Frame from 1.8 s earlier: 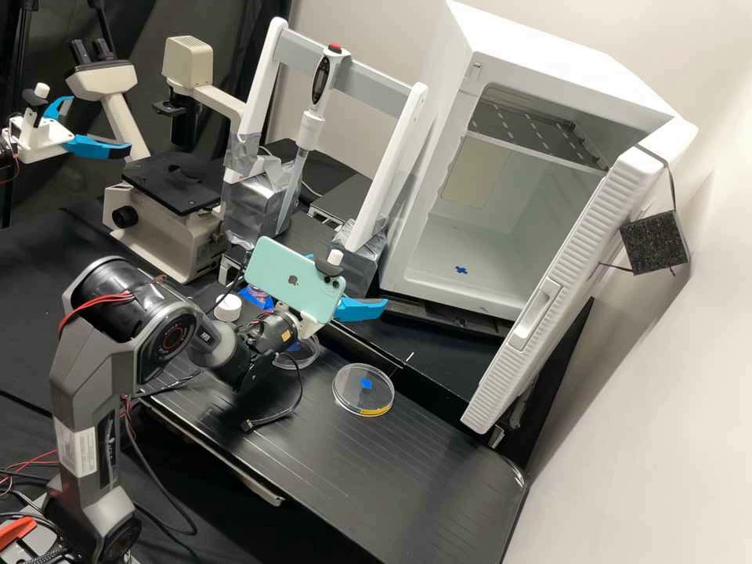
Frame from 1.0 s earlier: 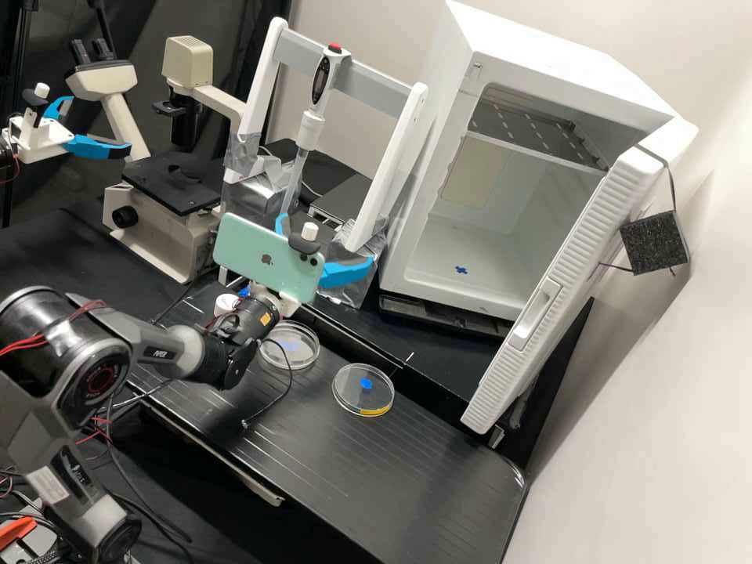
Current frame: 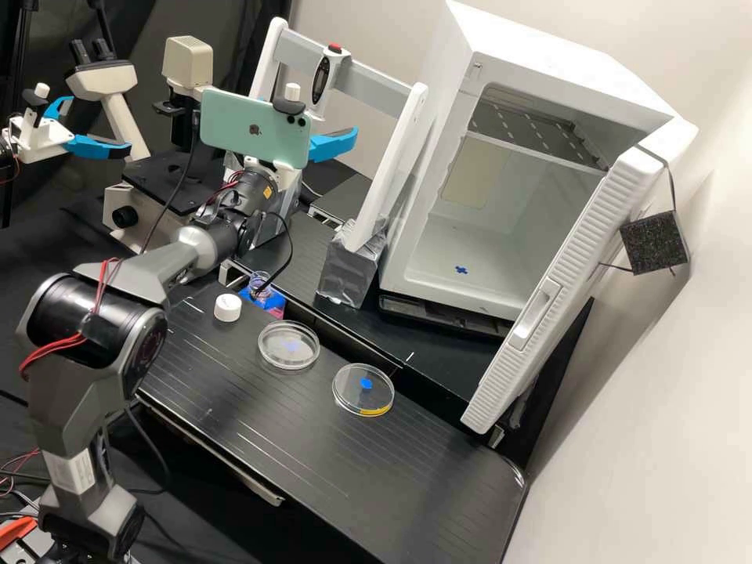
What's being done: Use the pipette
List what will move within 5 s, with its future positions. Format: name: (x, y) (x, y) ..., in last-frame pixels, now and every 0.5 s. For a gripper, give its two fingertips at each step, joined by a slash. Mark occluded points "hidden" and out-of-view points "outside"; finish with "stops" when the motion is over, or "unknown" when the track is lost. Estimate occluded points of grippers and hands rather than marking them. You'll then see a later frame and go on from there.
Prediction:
white pipette with red button: (309, 132) (309, 132) (309, 132) (306, 130) (304, 129) (301, 128) (303, 129) (307, 130) (315, 131) (327, 139) (324, 150)
robot's right gripper: (325, 120)/(302, 112) (327, 126)/(305, 119) (327, 125)/(305, 118) (328, 123)/(306, 116) (326, 124)/(304, 117) (320, 122)/(298, 115) (320, 122)/(298, 115) (327, 124)/(304, 116) (333, 111)/(310, 103) (345, 128)/(323, 119) (345, 144)/(322, 131)

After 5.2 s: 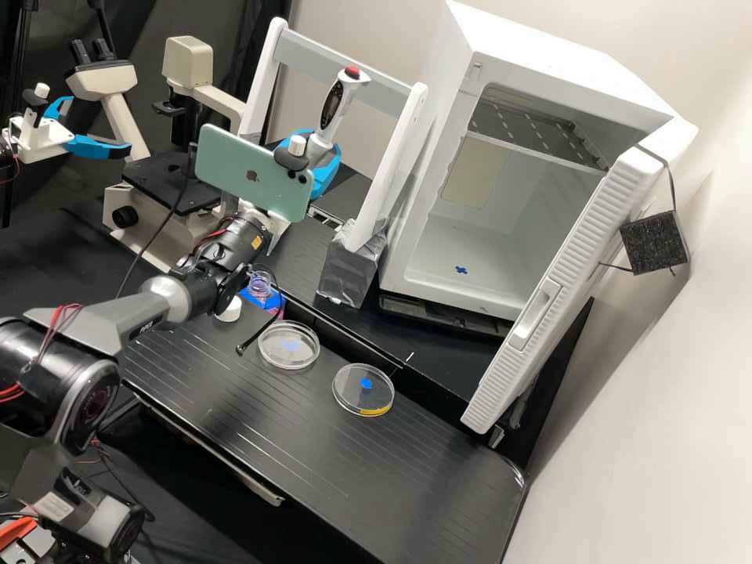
white pipette with red button: (320, 155) (298, 173) (294, 175) (296, 192) (287, 211) (280, 223) (281, 214) (286, 190) (294, 160) (315, 219) (315, 226)
robot's right gripper: (333, 153)/(310, 140) (317, 169)/(294, 158) (311, 170)/(288, 161) (313, 186)/(291, 176) (299, 202)/(277, 192) (296, 220)/(275, 210) (297, 216)/(276, 207) (300, 182)/(277, 171) (311, 157)/(285, 147) (334, 217)/(308, 205) (336, 225)/(310, 213)

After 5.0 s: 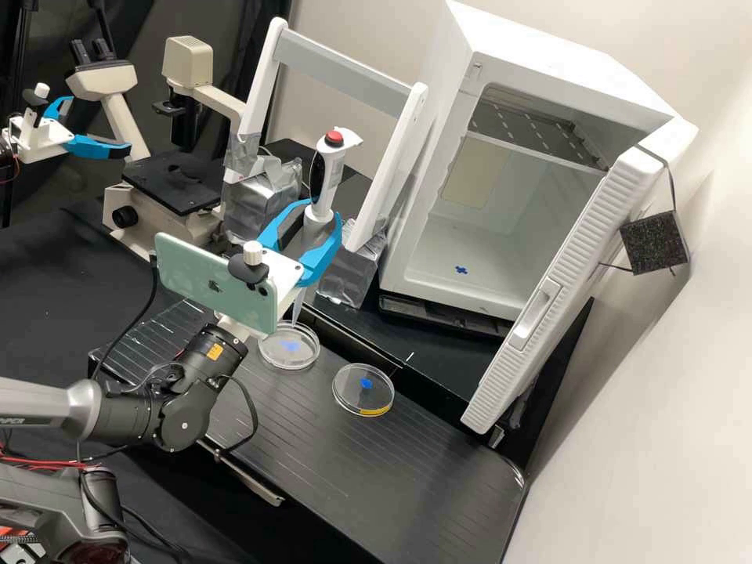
white pipette with red button: (315, 226) (277, 175) (307, 133) (315, 115) (310, 114) (309, 119) (311, 125) (312, 129) stops
robot's right gripper: (336, 225)/(310, 213) (298, 172)/(270, 164) (320, 121)/(295, 113) (339, 114)/(315, 106) (326, 104)/(302, 97) (334, 116)/(311, 109) (333, 124)/(311, 116) (332, 122)/(310, 114) (332, 121)/(310, 113) (364, 135)/(280, 107) (365, 138)/(282, 110)

